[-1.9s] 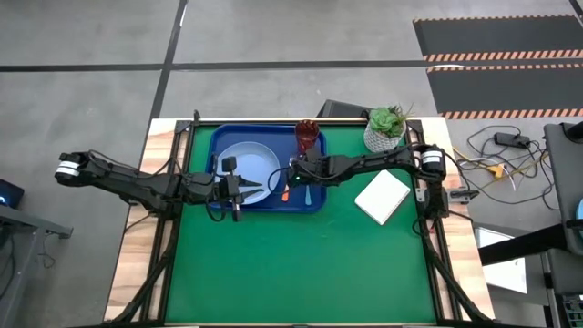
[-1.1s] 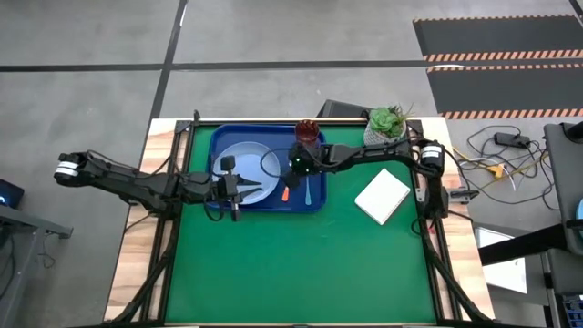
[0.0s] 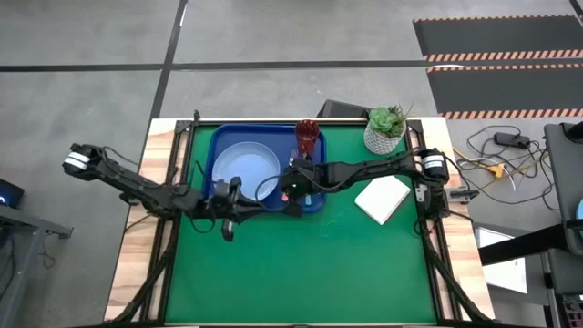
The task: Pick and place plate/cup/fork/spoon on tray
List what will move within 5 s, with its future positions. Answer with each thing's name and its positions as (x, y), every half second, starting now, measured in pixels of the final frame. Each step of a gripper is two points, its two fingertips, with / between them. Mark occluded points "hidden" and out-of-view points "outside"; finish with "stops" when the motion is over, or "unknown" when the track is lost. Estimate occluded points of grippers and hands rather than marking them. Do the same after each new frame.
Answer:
robot's right gripper: (281, 189)/(281, 189) (279, 196)/(279, 196) (280, 196)/(280, 196) (282, 197)/(282, 197) (286, 197)/(286, 197) (293, 194)/(293, 194) (297, 176)/(297, 176) (288, 163)/(288, 163) stops

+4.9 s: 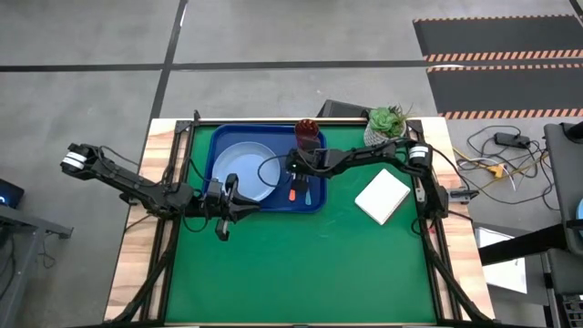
robot's left gripper: (258, 203)/(257, 205) (258, 203)/(257, 205) (258, 203)/(257, 205) (258, 203)/(257, 205) (255, 204)/(255, 206) (240, 202)/(240, 204) (229, 186)/(229, 188) (226, 185)/(227, 187) (228, 187)/(228, 189) (231, 190)/(232, 192) (235, 194)/(235, 196)
robot's right gripper: (295, 163)/(295, 163) (293, 162)/(293, 162) (294, 165)/(294, 165) (293, 164)/(293, 164) (293, 185)/(293, 185) (330, 190)/(330, 190) (356, 180)/(356, 180) (369, 178)/(369, 178) (371, 175)/(371, 175) stops

